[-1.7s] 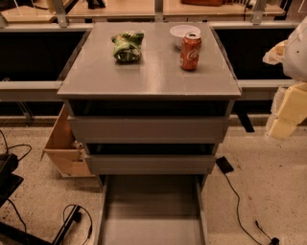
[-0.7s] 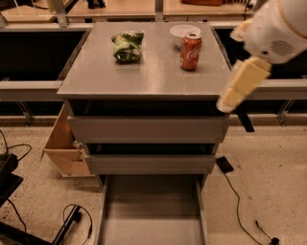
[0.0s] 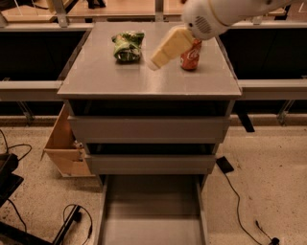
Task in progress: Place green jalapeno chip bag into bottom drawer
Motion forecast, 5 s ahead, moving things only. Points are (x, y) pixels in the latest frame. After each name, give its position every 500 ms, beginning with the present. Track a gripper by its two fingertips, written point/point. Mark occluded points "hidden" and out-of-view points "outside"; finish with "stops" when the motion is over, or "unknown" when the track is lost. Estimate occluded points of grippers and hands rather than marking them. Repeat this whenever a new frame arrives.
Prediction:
green jalapeno chip bag: (128, 46) (128, 46) (128, 46) (128, 46) (128, 46) (128, 46) (128, 46) (127, 46) (126, 46) (126, 46) (135, 26)
robot gripper: (152, 66)/(182, 11) (135, 53)/(167, 6) (127, 48)/(158, 8) (123, 48)/(149, 15) (117, 51)/(136, 27) (108, 53)/(125, 30) (108, 53)/(123, 33) (112, 49)/(121, 35) (118, 42)/(120, 38) (119, 41)/(121, 38) (132, 21)/(135, 19)

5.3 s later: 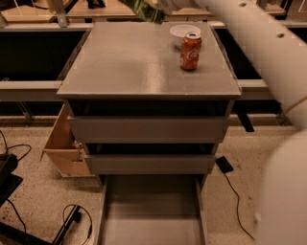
green jalapeno chip bag: (143, 5) (143, 6) (152, 53) (167, 103) (181, 114) (188, 130) (181, 158) (177, 176) (178, 186) (180, 191) (181, 192)
robot gripper: (146, 1)/(149, 0) (144, 0)/(147, 0) (152, 45)/(157, 42) (166, 95)/(171, 89) (181, 107)/(186, 100) (188, 124)/(194, 117) (182, 153)/(187, 147) (178, 173)/(183, 167) (178, 184)/(183, 178) (180, 188)/(184, 183) (180, 189)/(185, 182)

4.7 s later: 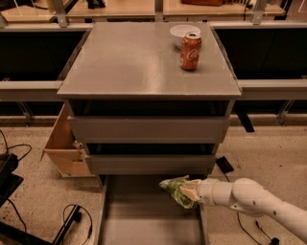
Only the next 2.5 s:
green jalapeno chip bag: (181, 191) (181, 192) (181, 205) (180, 219) stops
robot gripper: (180, 189)/(185, 183) (179, 189)/(185, 182) (175, 197)/(191, 177) (170, 206)/(197, 171) (166, 207)/(194, 168) (166, 216)/(199, 173)

